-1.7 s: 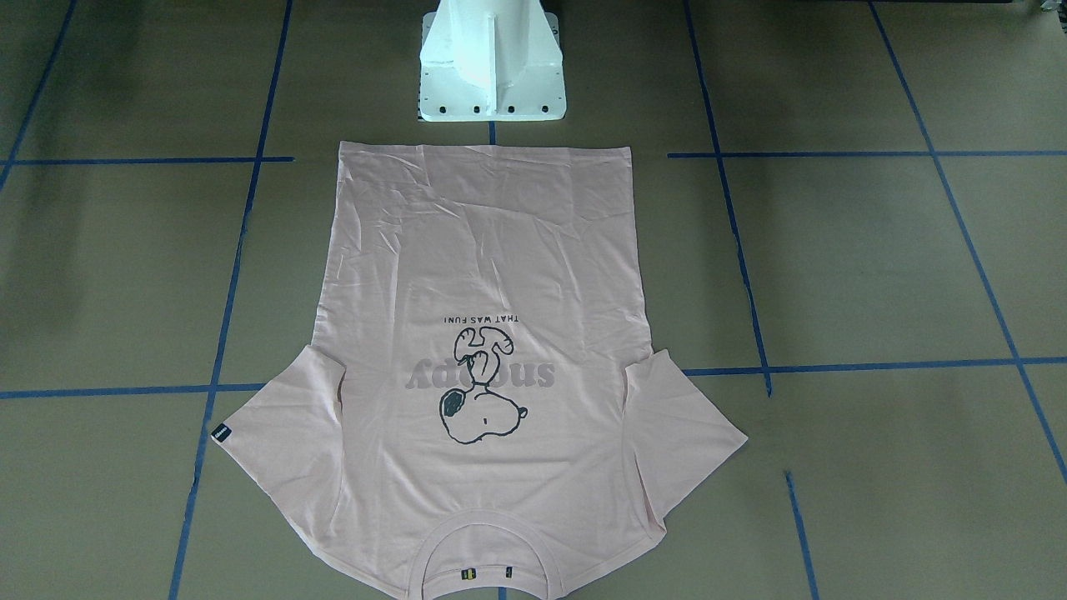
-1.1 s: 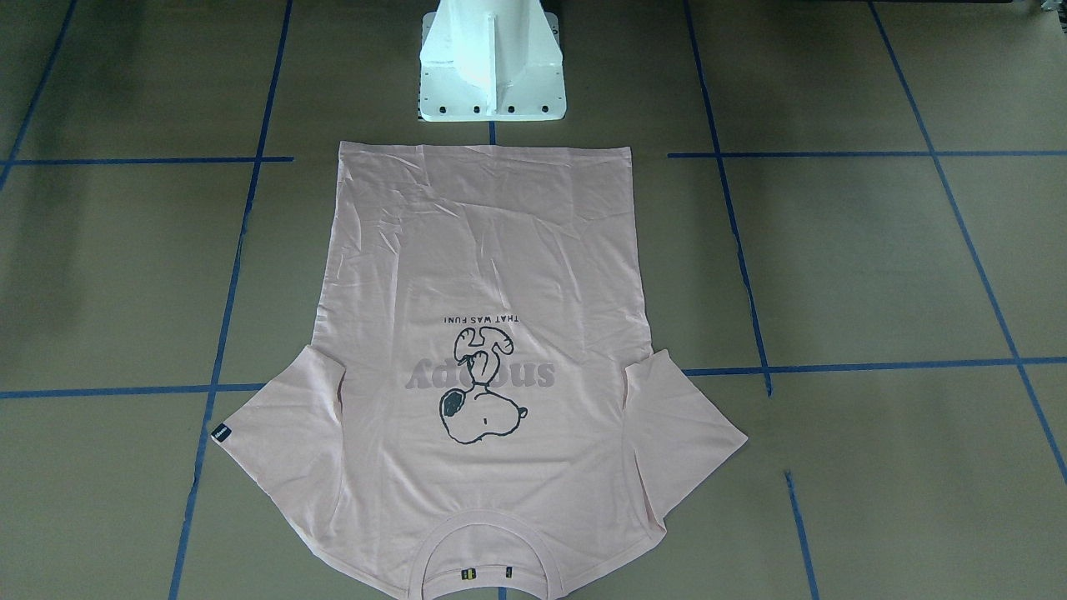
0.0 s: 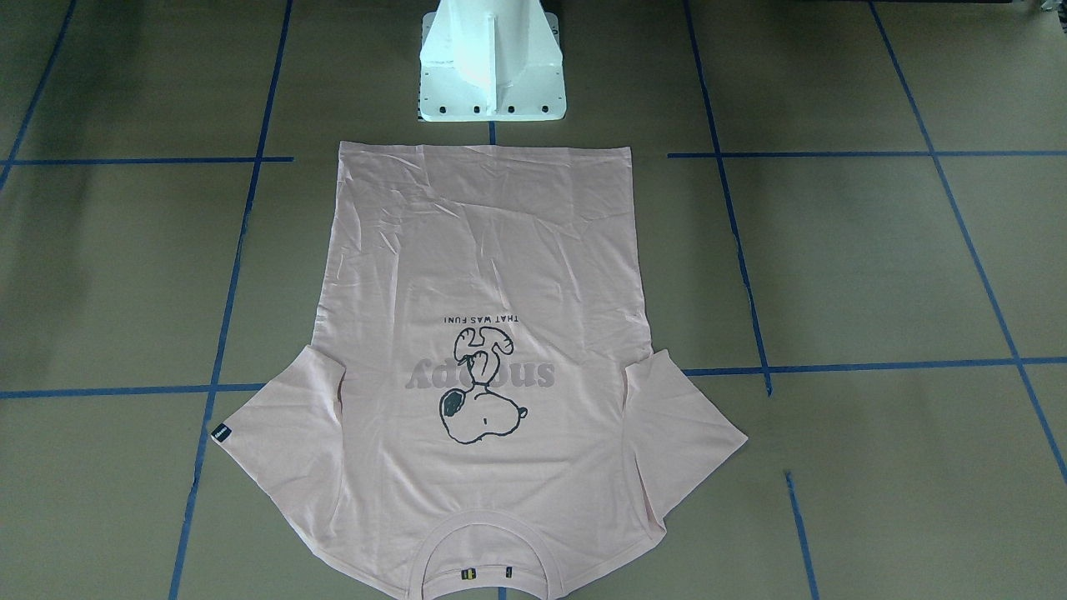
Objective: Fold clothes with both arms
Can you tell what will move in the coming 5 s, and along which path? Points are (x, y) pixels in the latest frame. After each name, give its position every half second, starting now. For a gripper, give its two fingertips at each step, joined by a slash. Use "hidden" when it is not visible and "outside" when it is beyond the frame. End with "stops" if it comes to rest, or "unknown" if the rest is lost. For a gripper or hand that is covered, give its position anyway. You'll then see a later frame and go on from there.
robot's left gripper: outside outside outside outside outside/(1065, 179) outside/(1064, 178) outside/(1065, 178) outside/(1064, 176) outside/(1062, 172) outside/(1043, 176) (1038, 280)/(983, 252)
robot's right gripper: outside (96, 327)/(29, 340) (240, 427)/(182, 417) (256, 441)/(210, 427) (243, 444)/(205, 432) (236, 445)/(203, 434) (224, 443)/(220, 441) (277, 444)/(276, 443) (346, 441)/(344, 440) (370, 443)/(342, 438) (370, 397)/(307, 389)

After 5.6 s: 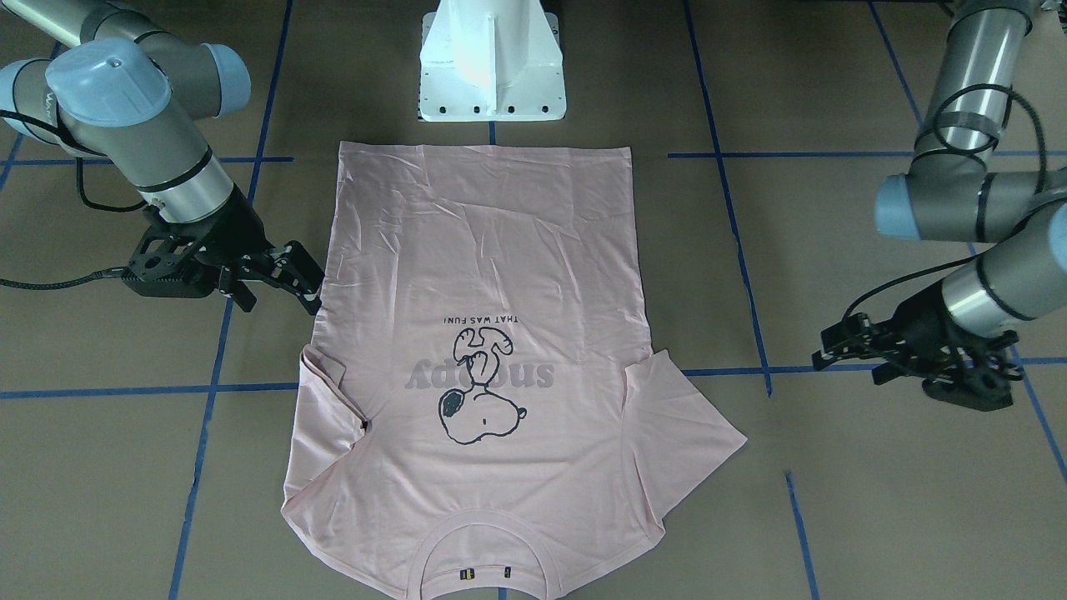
robot's left gripper: (874, 380)/(818, 365) (769, 407)/(712, 400) (758, 423)/(708, 419) (757, 438)/(714, 435) (748, 442)/(719, 440) (710, 448)/(709, 448) (620, 434)/(620, 434) (598, 457)/(596, 458) (588, 423)/(564, 424) (589, 311)/(545, 305) (611, 275)/(570, 267)
robot's right gripper: (317, 312)/(256, 309) (302, 303)/(243, 301) (298, 307)/(239, 303) (296, 309)/(237, 305) (295, 310)/(236, 306) (293, 311)/(234, 307) (289, 317)/(230, 312) (286, 321)/(226, 315) (314, 305)/(256, 300) (398, 225)/(351, 213) (386, 164)/(349, 148)

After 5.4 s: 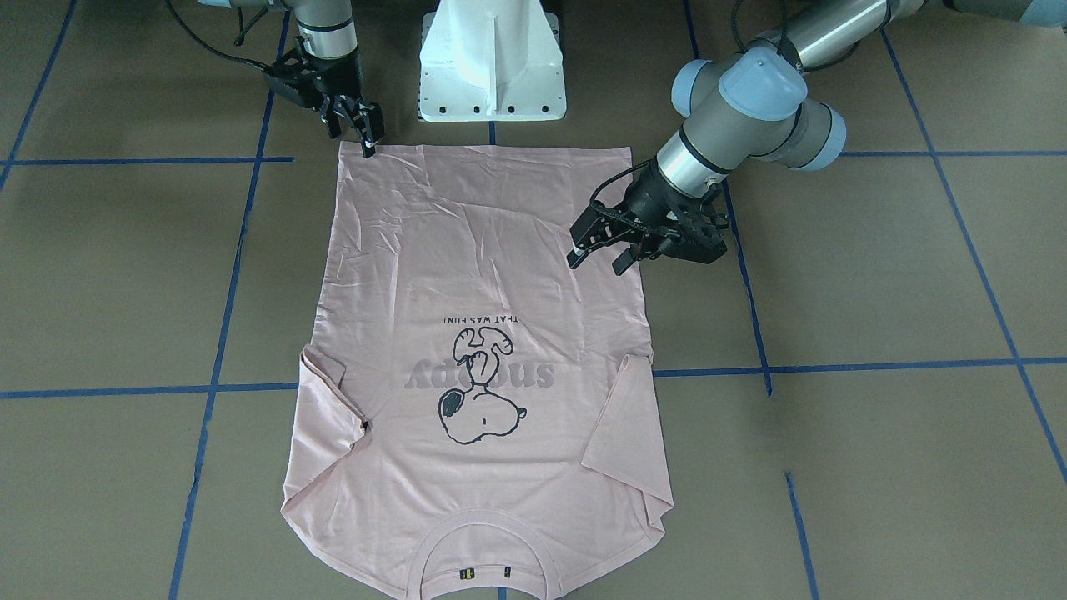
pink Snoopy T-shirt: (482, 377) (482, 377) (482, 377) (482, 377) (482, 377) (482, 377) (482, 377) (482, 377) (482, 377) (482, 375) (482, 352)
robot's left gripper: (613, 273)/(571, 266) (614, 272)/(572, 265) (628, 262)/(586, 255) (602, 205)/(564, 207) (622, 156)/(587, 167) (636, 148)/(603, 160) (641, 149)/(609, 161) (641, 150)/(610, 161) (640, 151)/(611, 162) (624, 156)/(622, 157) (608, 122)/(607, 122)
robot's right gripper: (370, 156)/(338, 139) (362, 157)/(334, 142) (349, 148)/(349, 148) (349, 141)/(349, 141) (346, 140)/(345, 139) (345, 140)/(345, 139) (346, 139)/(345, 139) (346, 139)/(345, 139) (346, 139)/(345, 139) (346, 139)/(346, 139) (337, 121)/(337, 121)

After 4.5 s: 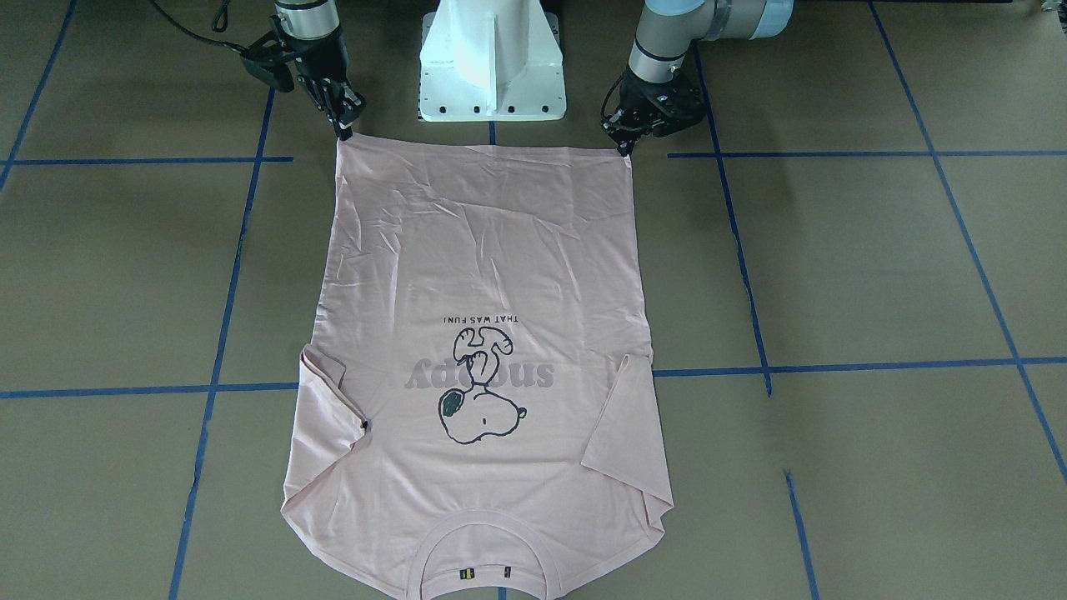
pink Snoopy T-shirt: (482, 377) (482, 354) (482, 330) (483, 357) (483, 385) (485, 397) stops
robot's left gripper: (625, 157)/(622, 158) (609, 126)/(608, 126) (612, 86)/(611, 87) (630, 206)/(629, 206) (660, 296)/(659, 296) (683, 354)/(682, 354) (696, 418)/(695, 419) (683, 444)/(680, 445) (671, 451)/(663, 454) (669, 441)/(652, 445) (665, 428)/(647, 432)
robot's right gripper: (346, 139)/(345, 139) (339, 124)/(338, 124) (321, 104)/(320, 103) (327, 202)/(327, 202) (272, 309)/(272, 309) (277, 416)/(276, 415) (296, 480)/(295, 480) (305, 475)/(304, 475) (309, 481)/(307, 480) (337, 473)/(311, 463) (348, 353)/(314, 343)

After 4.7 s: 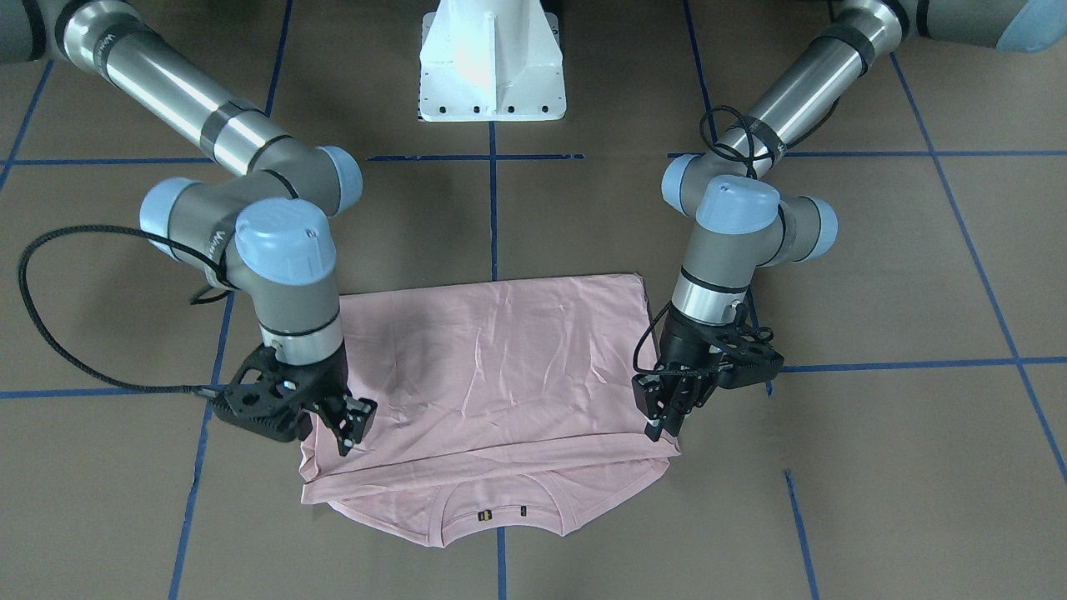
pink Snoopy T-shirt: (488, 403) (488, 403) (488, 403) (488, 403) (488, 403) (474, 391) (447, 368) (419, 308) (397, 253) stops
robot's left gripper: (667, 432)/(650, 436) (660, 425)/(643, 429) (655, 421)/(638, 426) (649, 417)/(632, 421) (647, 416)/(630, 420) (648, 416)/(631, 420) (648, 416)/(631, 420) (645, 414)/(628, 419) (625, 372)/(604, 375) (614, 287)/(592, 294) (595, 231)/(571, 241)
robot's right gripper: (346, 410)/(309, 398) (345, 329)/(313, 319) (339, 320)/(311, 311) (333, 322)/(308, 313) (334, 321)/(309, 312) (328, 314)/(327, 314) (303, 256)/(302, 256) (307, 158)/(307, 158) (341, 91)/(340, 91) (359, 96)/(334, 91) (356, 127)/(314, 117)

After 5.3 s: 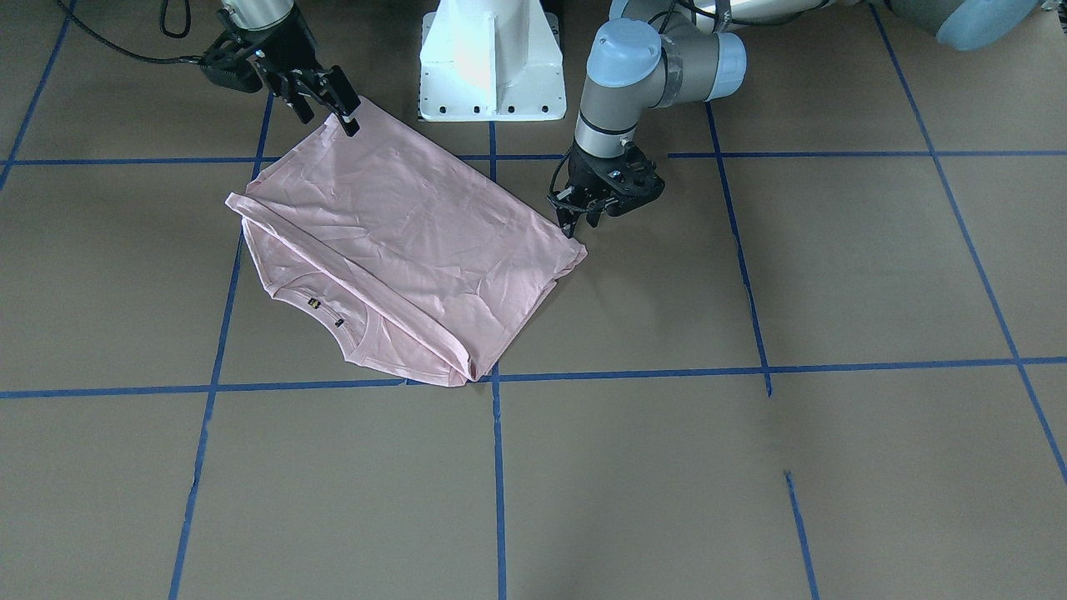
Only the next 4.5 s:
pink Snoopy T-shirt: (400, 252) (400, 252) (414, 262) (456, 293) (499, 324) (521, 352) (527, 360) stops
robot's left gripper: (590, 228)/(566, 238) (582, 241)/(562, 250) (579, 255)/(579, 255) (612, 292)/(611, 293) (649, 424)/(648, 424) (652, 490)/(649, 491) (654, 441)/(647, 444) (653, 436)/(646, 438) stops
robot's right gripper: (354, 134)/(312, 122) (352, 136)/(310, 125) (351, 138)/(310, 126) (353, 137)/(311, 125) (353, 138)/(311, 127) (380, 159)/(338, 148) (453, 198)/(415, 184) (472, 215)/(435, 199) (467, 224)/(434, 208) (462, 226)/(437, 214)

